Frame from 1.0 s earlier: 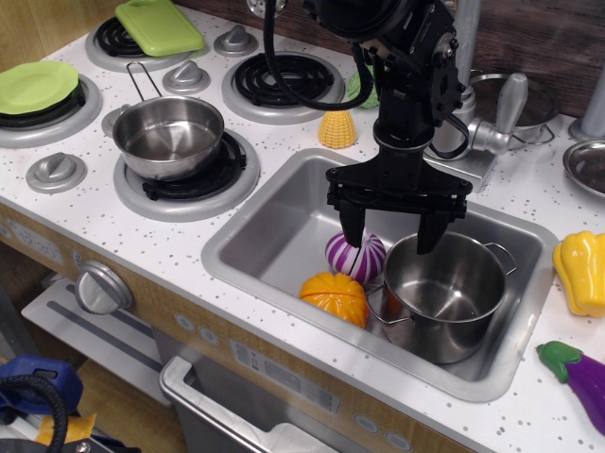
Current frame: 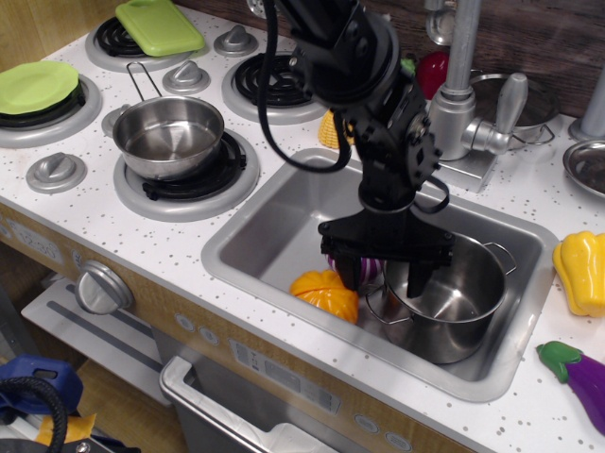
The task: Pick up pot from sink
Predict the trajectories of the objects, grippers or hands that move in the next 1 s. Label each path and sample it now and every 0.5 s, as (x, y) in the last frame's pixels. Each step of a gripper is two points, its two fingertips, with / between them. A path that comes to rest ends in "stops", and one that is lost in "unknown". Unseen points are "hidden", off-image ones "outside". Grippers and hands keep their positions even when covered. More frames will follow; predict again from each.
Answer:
two-handled steel pot: (441, 296) (434, 296) (436, 272)
black robot gripper: (351, 290)/(413, 296) (363, 291)/(390, 296) (369, 261)/(389, 260)

